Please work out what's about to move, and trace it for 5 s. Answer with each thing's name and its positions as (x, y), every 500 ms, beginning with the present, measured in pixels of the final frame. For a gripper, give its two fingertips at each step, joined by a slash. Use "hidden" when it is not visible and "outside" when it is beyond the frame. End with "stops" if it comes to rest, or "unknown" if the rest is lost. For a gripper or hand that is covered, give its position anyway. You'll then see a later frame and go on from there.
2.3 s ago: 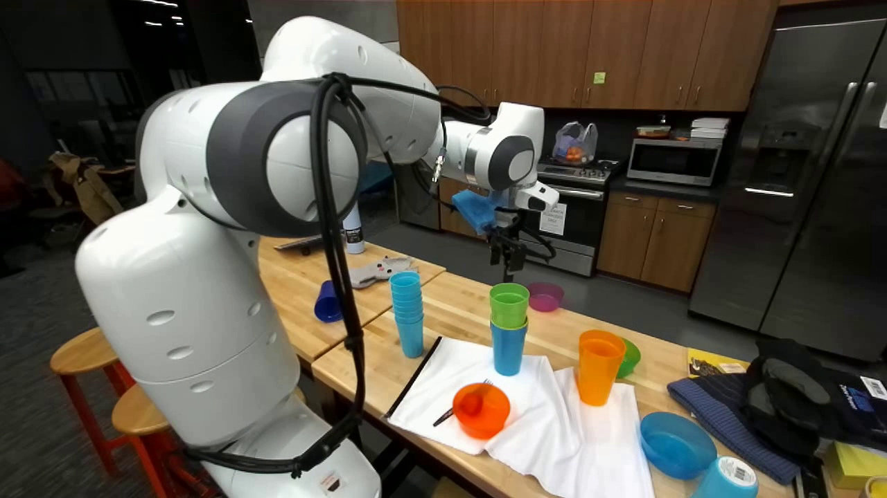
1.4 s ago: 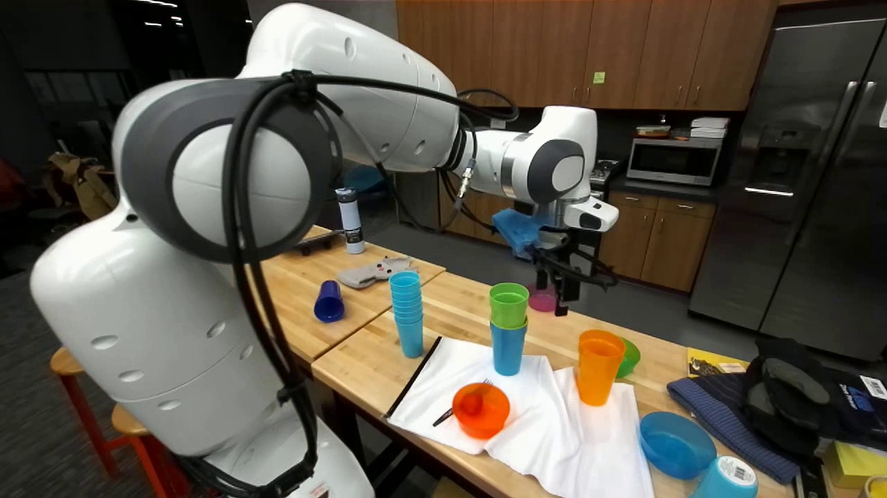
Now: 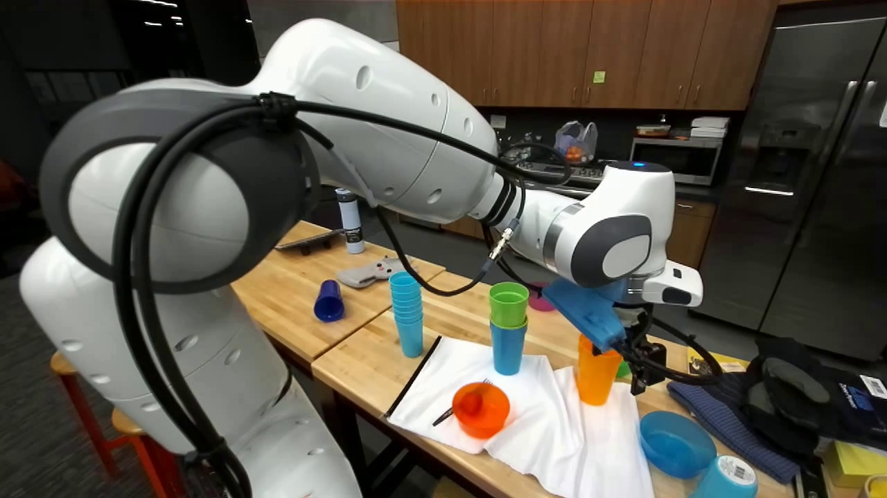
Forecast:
gripper: (636, 392)/(600, 356) (662, 386)/(613, 355) (654, 382)/(605, 352) (664, 386)/(614, 356) (671, 375)/(625, 344) (658, 363)/(614, 335) (655, 367)/(611, 340) (647, 377)/(606, 348) (638, 382)/(603, 356) (624, 374)/(612, 365) (627, 365)/(625, 364)

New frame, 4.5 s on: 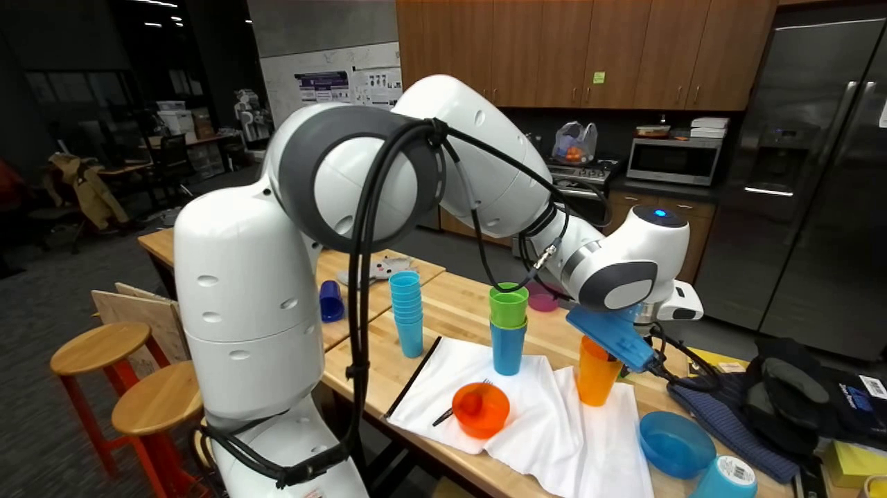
orange plastic cup: (599, 367) (605, 363) (609, 334) (606, 314) (608, 310) (613, 309) (618, 308) (630, 275) (616, 268) (601, 269) (586, 256)
gripper: (625, 374)/(612, 364) (625, 366)/(624, 365) (636, 330)/(634, 329) (631, 302)/(629, 301) (630, 304)/(628, 303) (630, 304)/(628, 303) (645, 302)/(643, 302) (672, 268)/(670, 267) (648, 256)/(647, 255) (632, 258)/(630, 257) (619, 236)/(617, 236)

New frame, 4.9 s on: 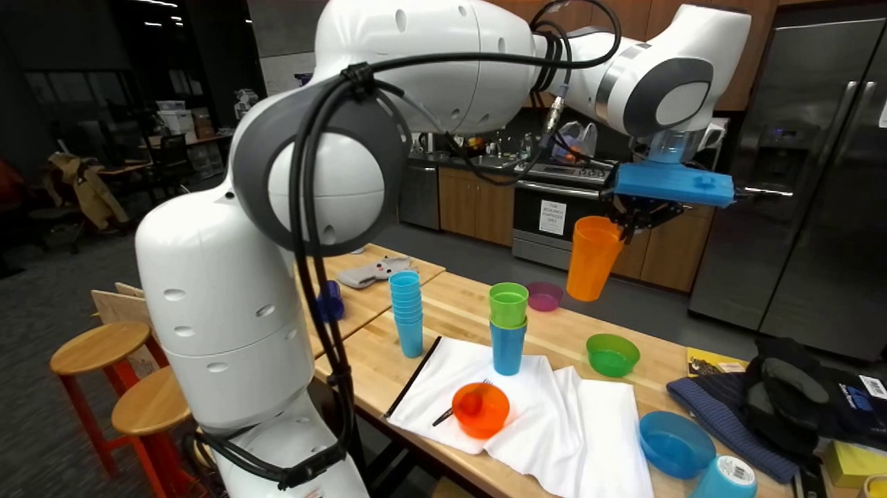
orange plastic cup: (593, 257) (566, 251) (540, 247) (525, 264) (523, 273) (521, 268) (519, 264) (513, 263) (509, 280) (510, 307) (510, 307)
gripper: (624, 242)/(622, 242) (598, 225)/(596, 225) (565, 227)/(563, 227) (550, 244)/(548, 244) (548, 253)/(546, 253) (544, 245)/(543, 246) (541, 242)/(540, 243) (534, 241)/(532, 241) (532, 245)/(530, 245) (540, 245)/(528, 248) (540, 242)/(521, 247)

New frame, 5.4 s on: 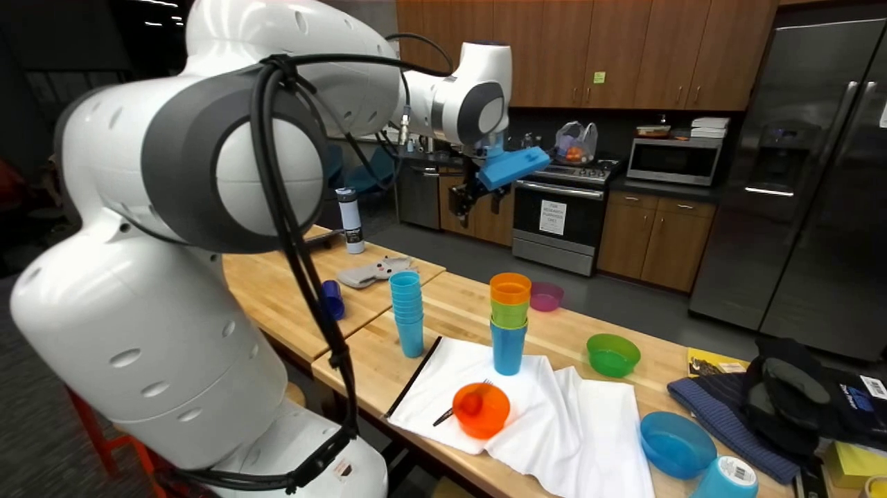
gripper: (495, 215)/(467, 228) (429, 203)/(407, 218) (370, 239)/(352, 250) (376, 237)/(359, 249) (375, 237)/(357, 249) (372, 241)/(354, 252) (352, 265)/(331, 274) (349, 269)/(327, 278) (347, 278)/(326, 289) (354, 278)/(334, 290) (351, 286)/(331, 297)

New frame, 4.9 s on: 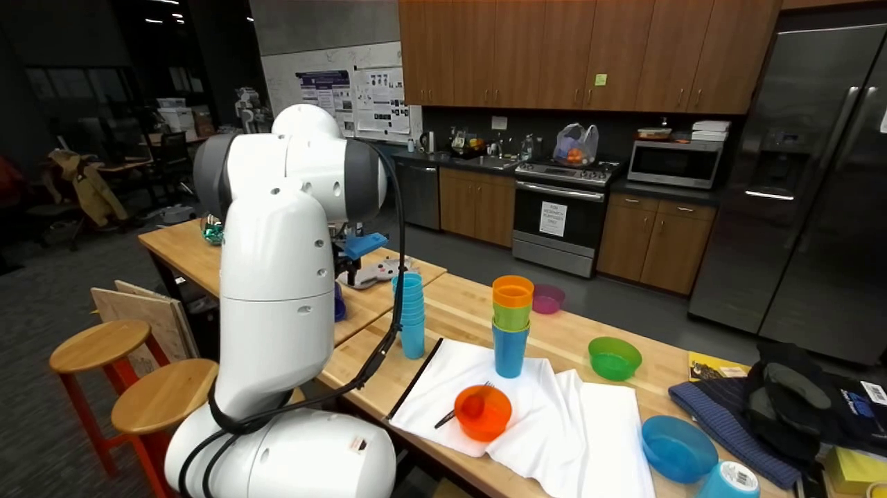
gripper: (351, 284)/(331, 296) (349, 292)/(329, 303) (349, 288)/(331, 300) (347, 286)/(330, 298) (348, 287)/(331, 299) (347, 294)/(330, 305) (347, 298)/(330, 309) stops

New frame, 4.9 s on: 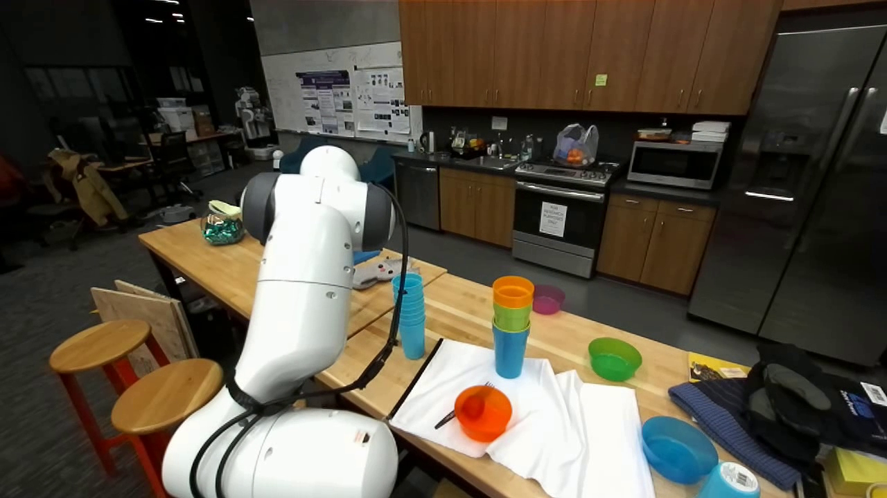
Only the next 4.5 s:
gripper: (341, 299)/(336, 302) (342, 299)/(329, 305) (346, 301)/(320, 308) (346, 292)/(320, 300) (351, 293)/(334, 298) (344, 295)/(335, 298) (343, 293)/(334, 296) (342, 273)/(338, 275) (340, 258)/(339, 259) (321, 260)/(320, 261)

